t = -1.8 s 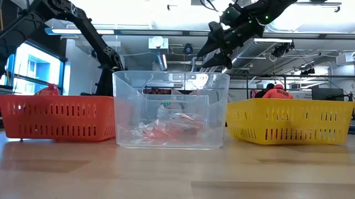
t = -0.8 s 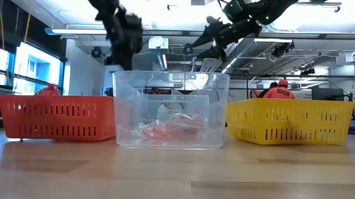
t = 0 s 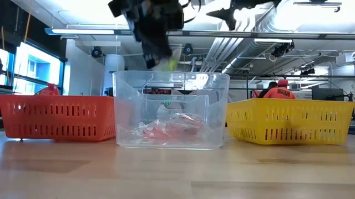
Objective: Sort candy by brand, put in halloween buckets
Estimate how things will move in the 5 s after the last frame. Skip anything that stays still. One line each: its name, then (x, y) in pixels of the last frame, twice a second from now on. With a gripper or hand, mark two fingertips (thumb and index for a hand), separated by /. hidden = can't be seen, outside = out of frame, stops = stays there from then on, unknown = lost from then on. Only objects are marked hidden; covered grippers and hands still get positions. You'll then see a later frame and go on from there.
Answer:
light green wrapped candy: (170, 61) (165, 115) stops
teal wrapped candy: hidden hidden hidden hidden hidden hidden hidden (185, 68) (184, 97) (183, 114) (183, 114)
robot's left gripper: (171, 59)/(171, 59) (167, 83)/(168, 75) (172, 56)/(179, 47) (173, 38)/(179, 29) (174, 38)/(180, 29) (157, 16)/(162, 8) (137, 7)/outside (127, 19)/(130, 10) (130, 7)/outside (144, 30)/(152, 20) (183, 79)/(190, 73)
robot's right gripper: outside/(205, 14) (214, 22)/(218, 36) (242, 97)/(253, 100) (236, 119)/(244, 118) (238, 127)/(243, 123) (238, 124)/(238, 123) (186, 77)/(186, 77) (174, 53)/(174, 53) (170, 47)/(181, 64) (237, 48)/(244, 61) (243, 66)/(256, 82)

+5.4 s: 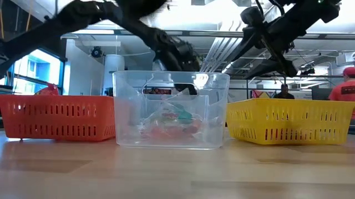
red wrapped candy: hidden hidden hidden hidden hidden hidden hidden hidden hidden (183, 65) (179, 81)
clear plastic bin: (171, 109) (171, 109) (171, 109) (171, 109) (167, 110) (161, 111) stops
hand on the left: outside outside outside (129, 130)/(165, 161) (112, 130)/(144, 159) (82, 122)/(108, 158) (66, 108)/(92, 167) (50, 94)/(75, 176) outside outside outside
robot's left gripper: (195, 98)/(197, 97) (196, 112)/(196, 113) (199, 114)/(200, 114) (196, 118)/(197, 117) (193, 118)/(194, 118) (190, 118)/(191, 118) (190, 120)/(191, 120) (187, 123)/(187, 123) (184, 99)/(184, 99) (191, 55)/(191, 55) (182, 57)/(182, 57)
robot's right gripper: (232, 62)/(245, 78) (232, 63)/(245, 79) (233, 63)/(246, 79) (233, 61)/(246, 79) (234, 60)/(248, 78) (235, 60)/(248, 78) (234, 60)/(247, 78) (234, 61)/(248, 79) (233, 60)/(246, 78) (227, 32)/(234, 51) (233, 21)/(236, 41)

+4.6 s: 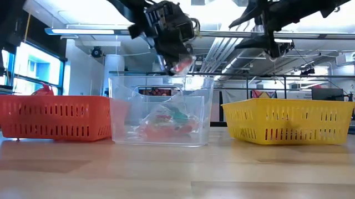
teal wrapped candy: (179, 115) (182, 116) (185, 118) stops
red wrapped candy: (183, 65) (178, 85) (173, 104) (170, 116) stops
robot's left gripper: (190, 59)/(190, 59) (182, 55)/(182, 55) (176, 63)/(178, 53) (141, 86)/(145, 79) (128, 56)/(132, 48) (126, 53)/(131, 45) (126, 53)/(130, 45) (126, 53)/(130, 46) (125, 54)/(129, 47) (127, 30)/(131, 22) outside
robot's right gripper: (229, 28)/(235, 47) (233, 21)/(236, 41) (232, 22)/(235, 42) (192, 60)/(203, 72) (168, 98)/(181, 103) (167, 119)/(180, 120) (165, 124)/(178, 127) (169, 124)/(175, 125) (164, 109)/(168, 110) (158, 110)/(158, 110) (161, 119)/(161, 119)

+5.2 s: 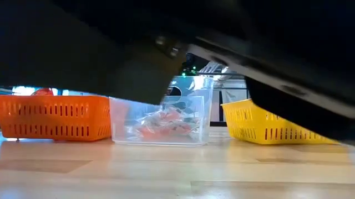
robot's left gripper: outside outside outside (116, 5)/outside (117, 6)/outside (114, 1)/outside (120, 18)/(122, 9) (142, 74)/(148, 69) (168, 107)/(175, 105) (168, 123)/(174, 121) (172, 125)/(174, 124)
robot's right gripper: (163, 121)/(163, 121) (183, 120)/(183, 120) (185, 110)/(185, 110) (169, 105)/(170, 105) (161, 102)/(161, 102) (171, 111)/(171, 111) (169, 105)/(169, 105) (214, 54)/(214, 54) (226, 55)/(226, 55) (220, 51)/(220, 51) (215, 47)/(215, 47)

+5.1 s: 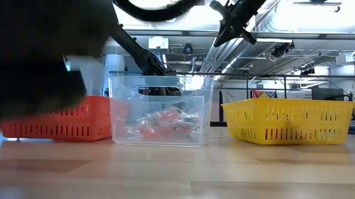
brown wrapped candy: hidden hidden (202, 53) hidden (264, 96) hidden hidden hidden hidden hidden hidden
light green wrapped candy: hidden hidden hidden hidden hidden hidden hidden hidden hidden (130, 37) (188, 87)
robot's left gripper: (172, 125)/(172, 124) (172, 78)/(172, 78) (210, 50)/(210, 50) (265, 75)/(265, 74) (249, 87)/(259, 75) (91, 31)/outside outside outside outside (158, 21)/(158, 21) (196, 75)/(198, 73)
robot's right gripper: (214, 47)/(214, 47) (223, 36)/(223, 36) (238, 27)/(238, 27) (236, 24)/(236, 24) (240, 27)/(240, 27) (244, 30)/(244, 30) (244, 30)/(244, 30) (244, 30)/(244, 30) (244, 30)/(244, 30) (244, 30)/(244, 30) (249, 34)/(249, 34)

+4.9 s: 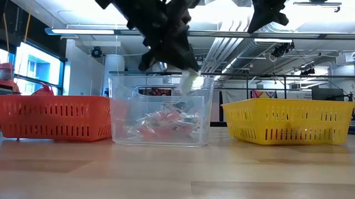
light green wrapped candy: (188, 81) (189, 108) (190, 114) stops
robot's left gripper: (196, 70)/(197, 70) (181, 52)/(189, 41) (126, 29)/(128, 22) (97, 43)/(97, 43) (95, 51)/(95, 51) stops
robot's right gripper: (248, 33)/(248, 33) (250, 34)/(250, 34) (255, 31)/(255, 31) (275, 19)/(275, 19) (304, 13)/(304, 13) (280, 45)/(280, 45) (282, 54)/(282, 54) (280, 63)/(280, 63) (284, 44)/(284, 44) (284, 48)/(284, 48) (284, 48)/(284, 48)

